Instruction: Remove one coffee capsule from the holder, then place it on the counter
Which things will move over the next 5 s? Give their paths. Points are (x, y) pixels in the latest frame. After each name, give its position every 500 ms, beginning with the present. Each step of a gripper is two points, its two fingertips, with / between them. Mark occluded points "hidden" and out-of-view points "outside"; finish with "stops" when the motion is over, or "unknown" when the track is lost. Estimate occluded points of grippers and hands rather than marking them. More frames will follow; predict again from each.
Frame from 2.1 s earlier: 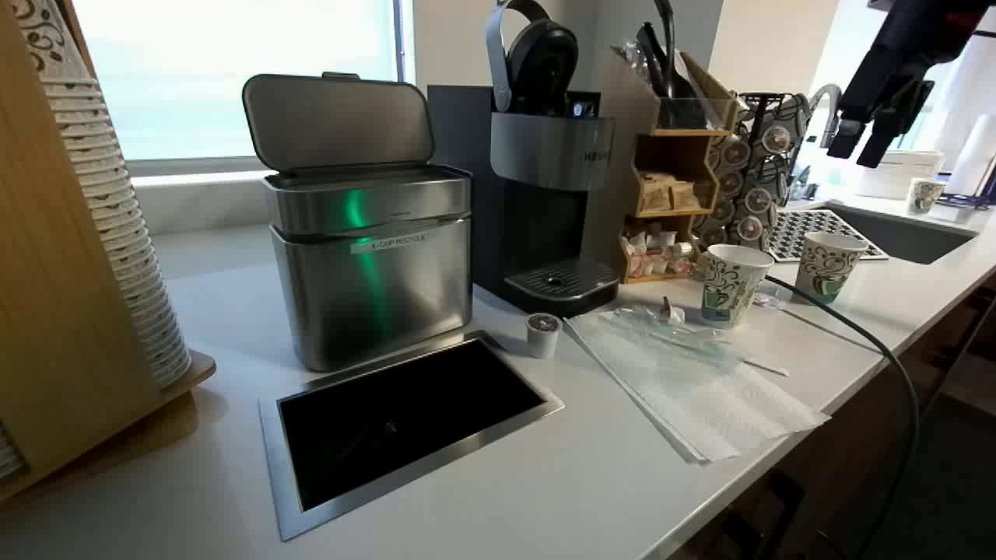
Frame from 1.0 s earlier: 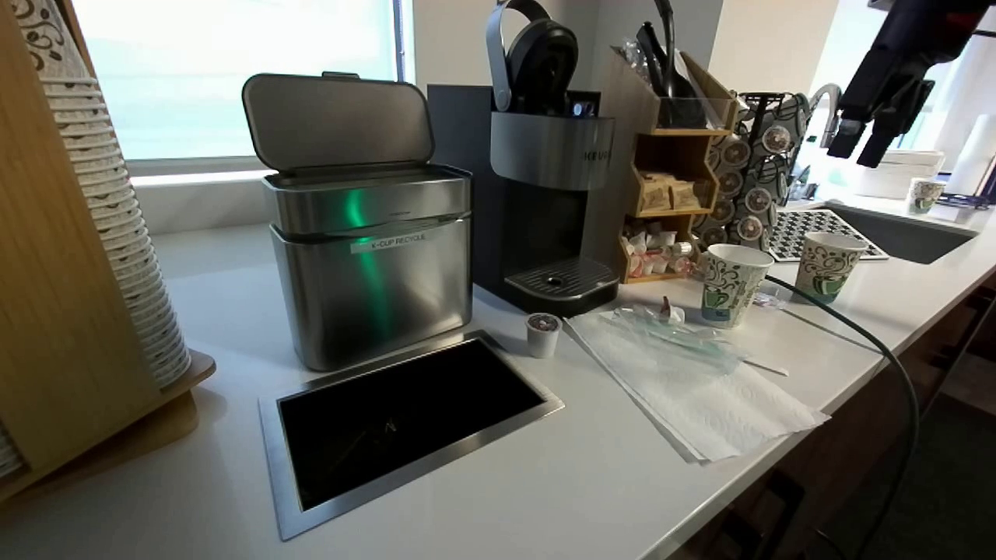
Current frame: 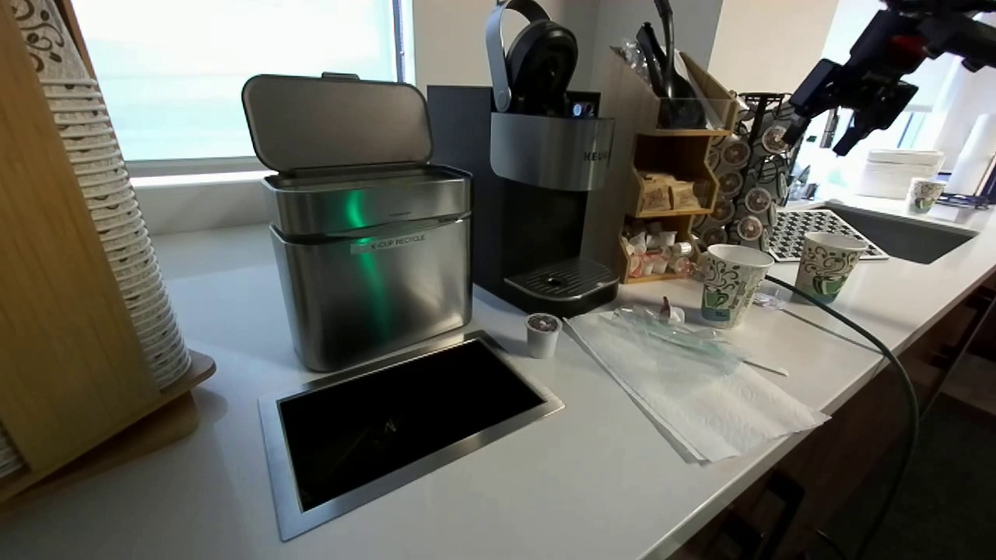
gripper: (838, 154)/(791, 145) (801, 134)/(753, 125) (805, 130)/(756, 122) (872, 121)/(815, 115) (868, 103)/(810, 99) (850, 94)/(792, 89) (845, 118)/(787, 115) (828, 140)/(772, 139) (827, 120)/(771, 123) (802, 131)/(749, 136) (794, 141)/(747, 145)

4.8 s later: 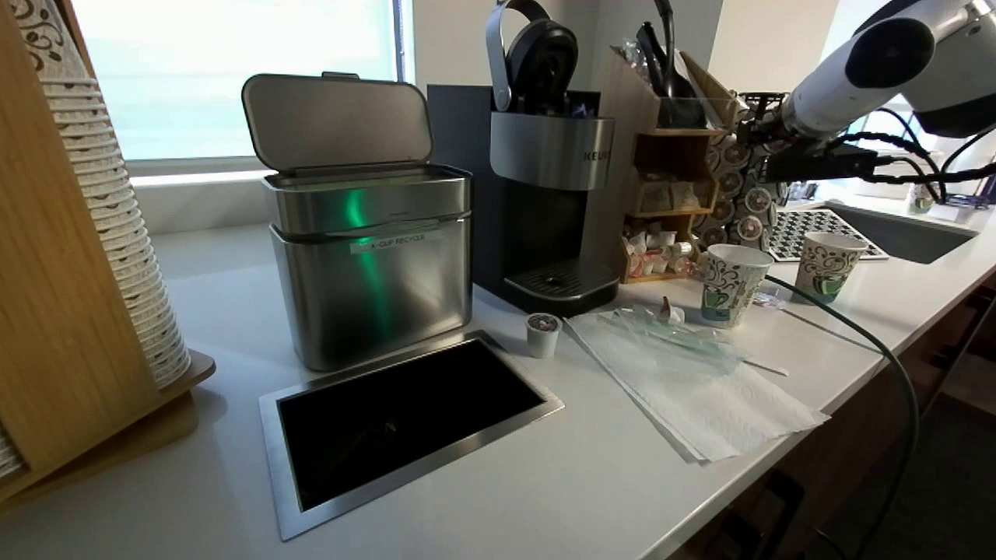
gripper: (799, 139)/(748, 143) (784, 138)/(745, 141) (777, 138)/(748, 139) (785, 137)/(737, 139) (782, 137)/(739, 137) (775, 136)/(743, 136) (796, 135)/(742, 135) (777, 133)/(753, 133) (764, 133)/(759, 133) (785, 135)/(748, 136) (797, 138)/(742, 140)

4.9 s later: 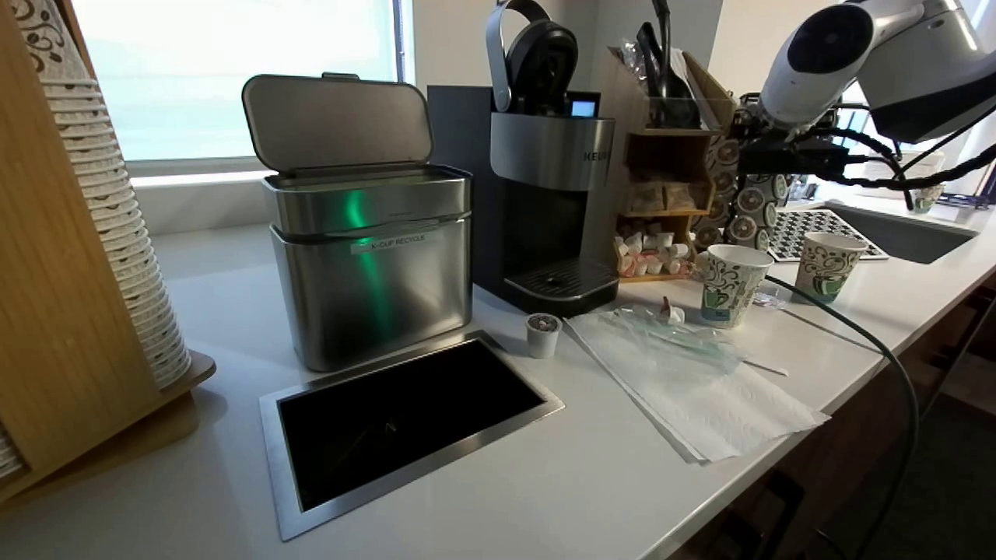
white coffee capsule: hidden hidden hidden hidden (763, 140) (761, 140) (761, 139) (775, 154) (795, 175) (815, 196) (828, 230)
gripper: (797, 137)/(742, 139) (799, 133)/(745, 135) (793, 127)/(740, 128) (795, 132)/(743, 131) (790, 134)/(743, 133) (779, 136)/(750, 136) (779, 136)/(750, 135) (778, 120)/(748, 119) (780, 123)/(750, 125) (841, 176)/(814, 183) (850, 203)/(825, 209)

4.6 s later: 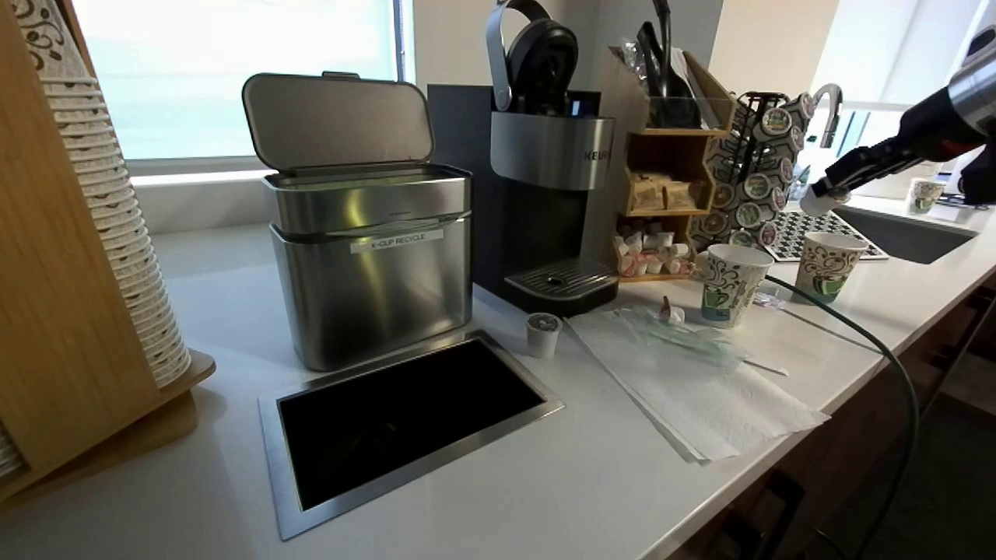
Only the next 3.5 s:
white coffee capsule: (819, 201) (831, 237) (843, 274) (850, 304) (837, 308) (823, 313) (817, 322) (812, 328)
gripper: (843, 185)/(816, 191) (851, 203)/(826, 210) (850, 217)/(826, 225) (873, 292)/(861, 304) (878, 280)/(870, 289) (831, 301)/(823, 309) (832, 304)/(820, 315) (872, 258)/(860, 268)

